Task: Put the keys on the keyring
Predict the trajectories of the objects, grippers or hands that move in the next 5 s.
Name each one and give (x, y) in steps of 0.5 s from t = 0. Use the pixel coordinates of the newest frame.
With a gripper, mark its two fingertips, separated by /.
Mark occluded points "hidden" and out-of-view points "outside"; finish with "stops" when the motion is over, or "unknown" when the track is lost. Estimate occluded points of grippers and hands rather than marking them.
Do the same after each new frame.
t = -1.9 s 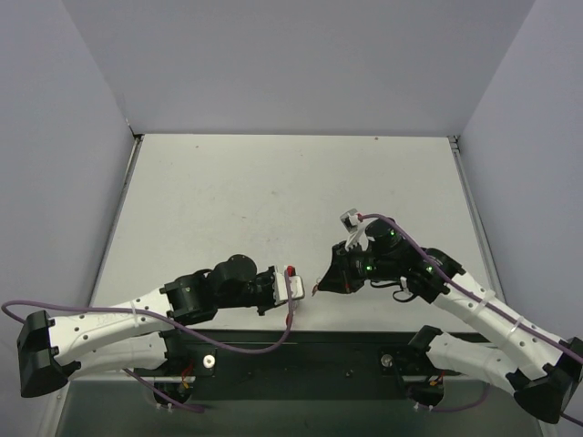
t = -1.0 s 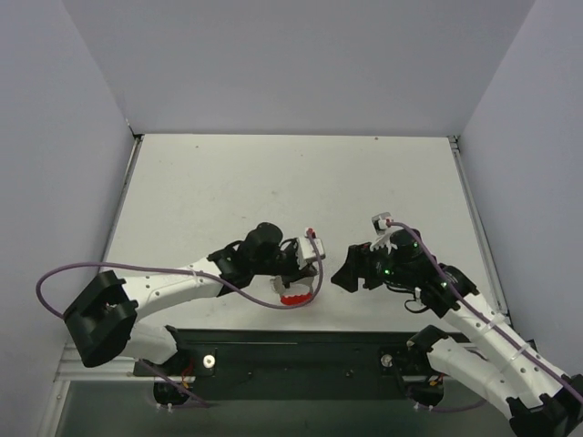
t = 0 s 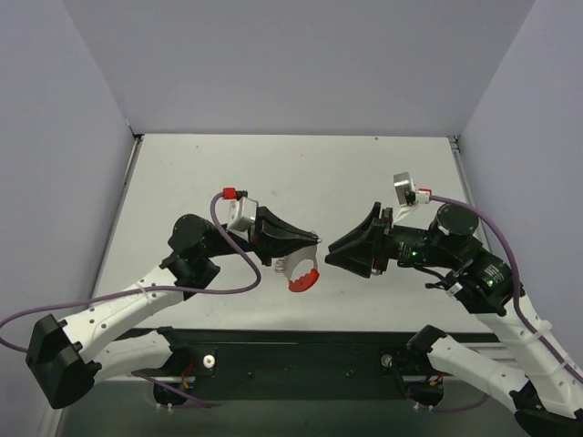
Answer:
metal keyring holder with red handle: (300, 268) (301, 271) (311, 278) (327, 287) (324, 291) (309, 277) (321, 289) (325, 288) (313, 280) (321, 269) (321, 273)
robot's left gripper: (316, 239)/(316, 239) (317, 241)/(317, 241) (322, 254)/(322, 254) (324, 257)/(324, 257) (324, 245)/(324, 263) (318, 244)/(317, 274) (309, 239)/(309, 270) (315, 239)/(307, 263) (317, 240)/(308, 259) (324, 240)/(317, 256) (327, 240)/(323, 251)
robot's right gripper: (325, 254)/(327, 247) (323, 252)/(326, 242) (321, 251)/(324, 244) (320, 253)/(320, 253) (321, 257)/(321, 257) (321, 257)/(321, 257) (318, 263)/(318, 263) (328, 261)/(328, 261) (324, 254)/(324, 254) (325, 244)/(325, 244) (325, 243)/(325, 243)

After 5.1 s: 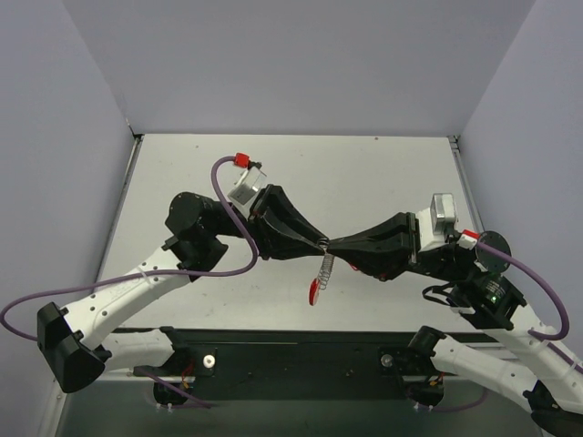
metal keyring holder with red handle: (322, 273) (323, 278) (321, 259) (312, 255) (302, 255) (293, 259) (291, 264) (289, 265) (291, 270) (299, 279) (307, 288)
key with red tag: (356, 265) (356, 265) (356, 265) (356, 265) (356, 265) (355, 264) (352, 262) (344, 255) hidden hidden hidden
robot's left gripper: (328, 241)/(324, 251) (326, 245)/(326, 245) (323, 236)/(323, 236) (299, 234)/(299, 234) (291, 240)/(291, 240) (291, 240)/(291, 240) (291, 241)/(291, 241) (287, 243)/(287, 243) (281, 249)/(281, 249) (301, 255)/(301, 255) (299, 254)/(299, 254)
robot's right gripper: (325, 243)/(325, 243) (325, 245)/(325, 245) (336, 241)/(351, 212) (353, 243)/(376, 246) (356, 269)/(371, 273) (353, 271)/(364, 271) (357, 268)/(360, 268) (347, 257)/(347, 257) (334, 244)/(334, 244) (320, 252)/(320, 252) (312, 260)/(312, 260)

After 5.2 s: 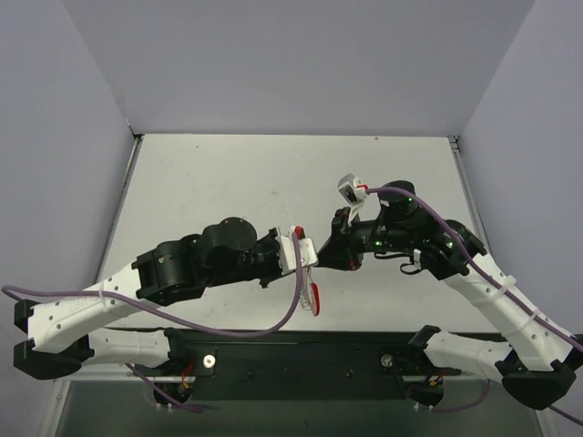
metal keyring holder with red handle: (310, 291) (309, 293) (300, 292) (300, 291) (300, 289) (300, 283) (303, 257) (309, 243) (314, 235) (317, 255) (319, 274)
key with red tag: hidden hidden hidden (314, 287) (312, 287) (311, 279) (311, 255) (310, 234) (317, 229) (314, 252) (312, 273)
robot's left gripper: (301, 258)/(301, 258) (299, 266)/(299, 266) (301, 269)/(301, 269) (301, 271)/(301, 271) (300, 271)/(300, 271) (301, 262)/(301, 262) (304, 239)/(304, 239) (310, 220)/(310, 220) (314, 218)/(314, 218) (309, 225)/(309, 225) (319, 267)/(319, 267)
robot's right gripper: (310, 260)/(310, 260) (305, 267)/(305, 267) (305, 271)/(305, 271) (305, 272)/(305, 272) (303, 274)/(303, 274) (298, 264)/(298, 264) (296, 243)/(296, 243) (297, 231)/(297, 230) (291, 279)/(291, 260) (332, 281)/(331, 250) (314, 256)/(315, 243)

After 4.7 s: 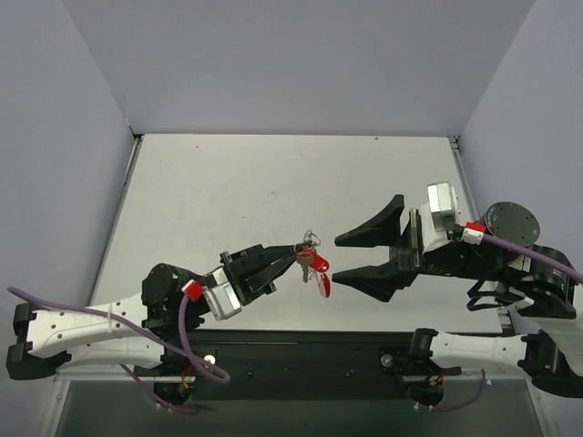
metal keyring holder with red handle: (319, 266) (319, 283) (319, 290) (318, 290) (317, 292) (317, 294) (316, 292) (316, 290) (314, 293) (311, 288) (308, 286)
key with red tag: (312, 264) (312, 282) (312, 289) (310, 289) (310, 290) (309, 291) (308, 290) (307, 288) (303, 292) (302, 284) (300, 282)
robot's left gripper: (310, 244)/(310, 244) (318, 271)/(318, 271) (314, 270)/(314, 270) (313, 269)/(313, 269) (313, 269)/(313, 269) (315, 271)/(315, 271) (315, 271)/(315, 271) (313, 269)/(313, 269) (315, 271)/(315, 271) (312, 269)/(312, 269) (308, 266)/(308, 266)
robot's right gripper: (325, 270)/(327, 241) (313, 256)/(314, 248) (318, 268)/(318, 261) (312, 271)/(312, 267) (310, 270)/(310, 268) (311, 276)/(310, 262) (310, 272)/(309, 266) (308, 265)/(308, 265) (305, 273)/(304, 257) (305, 282)/(304, 254) (313, 271)/(313, 253)

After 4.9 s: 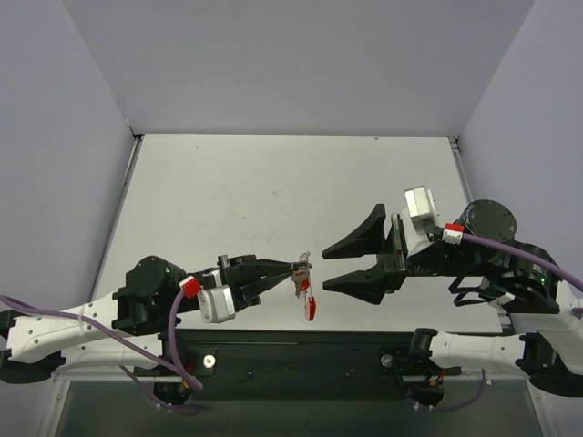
metal keyring holder with red handle: (308, 287) (310, 286) (311, 285) (311, 286) (312, 289) (311, 289) (311, 289) (306, 291) (303, 288) (312, 289) (325, 276)
key with red tag: (301, 282) (299, 281) (298, 280) (299, 281) (301, 282) (302, 284) (291, 306) (270, 267) (265, 250) stops
robot's left gripper: (306, 265)/(306, 265) (310, 266)/(310, 266) (310, 263)/(310, 263) (310, 265)/(310, 265) (310, 268)/(310, 268) (311, 269)/(311, 269) (297, 250)/(303, 279) (291, 246)/(299, 278) (296, 253)/(301, 274) (303, 230)/(309, 259) (325, 210)/(320, 238)
robot's right gripper: (316, 278)/(315, 255) (303, 265)/(304, 252) (304, 261)/(304, 259) (305, 265)/(306, 252) (307, 264)/(307, 263) (309, 265)/(309, 265) (310, 265)/(310, 265) (309, 264)/(309, 264) (305, 263)/(305, 263) (318, 265)/(318, 265) (350, 247)/(350, 247)

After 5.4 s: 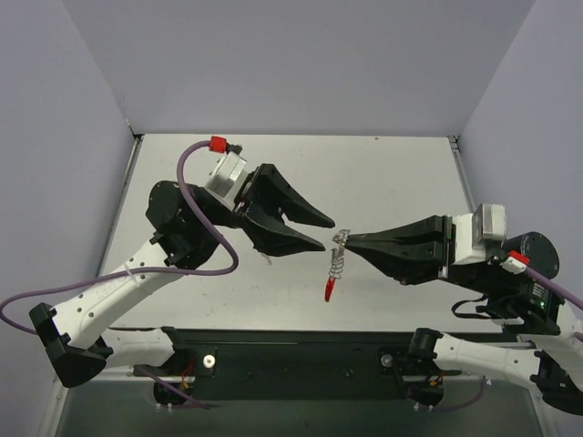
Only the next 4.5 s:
metal keyring holder with red handle: (335, 266) (338, 267) (328, 263) (319, 254) (292, 240) (235, 222) (230, 224) stops
key with red tag: (265, 250) (265, 250) (265, 250) (265, 250) (265, 250) (265, 250) (265, 250) (268, 255) (272, 261) (273, 262)
robot's left gripper: (332, 222)/(323, 246) (332, 224)/(323, 245) (336, 222)/(329, 239) (333, 230)/(333, 230) (286, 213)/(286, 213) (222, 208)/(222, 208) (221, 207)/(221, 207) (217, 199)/(217, 199) stops
robot's right gripper: (341, 237)/(341, 237) (336, 235)/(336, 235) (333, 234)/(333, 234) (332, 232)/(332, 231) (316, 222)/(337, 200) (274, 222)/(297, 215) (248, 255)/(263, 243) (258, 250)/(262, 247) (273, 255)/(273, 255) (271, 258)/(284, 249)

